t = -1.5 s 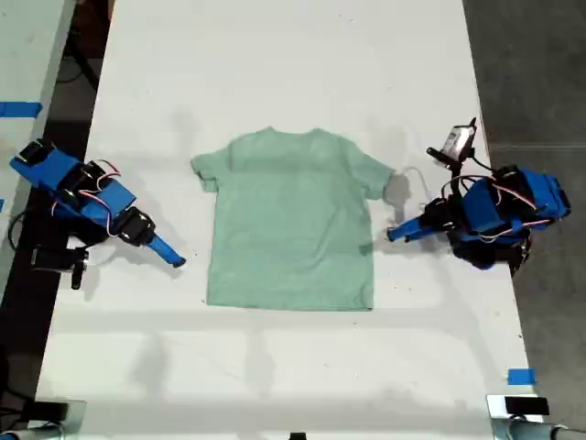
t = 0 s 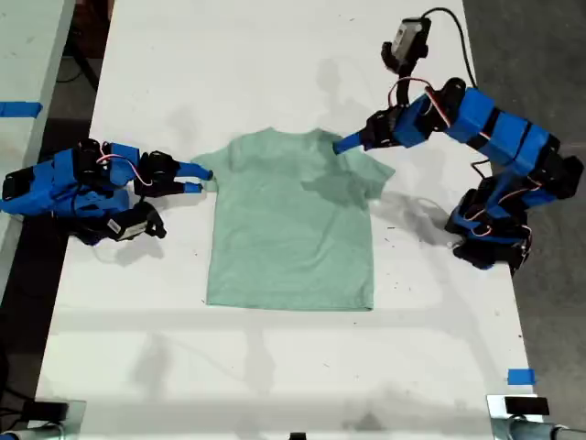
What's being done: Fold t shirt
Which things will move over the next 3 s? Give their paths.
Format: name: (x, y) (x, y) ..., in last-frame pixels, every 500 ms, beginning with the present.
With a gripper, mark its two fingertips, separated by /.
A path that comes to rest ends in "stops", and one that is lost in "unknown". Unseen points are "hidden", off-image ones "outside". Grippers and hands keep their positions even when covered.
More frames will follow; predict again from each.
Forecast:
green t-shirt: (292, 217) (292, 217) (292, 217) (290, 215) (283, 216) (276, 218) (272, 219)
robot's right gripper: (365, 146)/(343, 146) (390, 170)/(359, 170) (385, 190)/(372, 188) (329, 158)/(327, 158) (295, 183)/(276, 188) (380, 146)/(359, 140) (389, 218)/(377, 214)

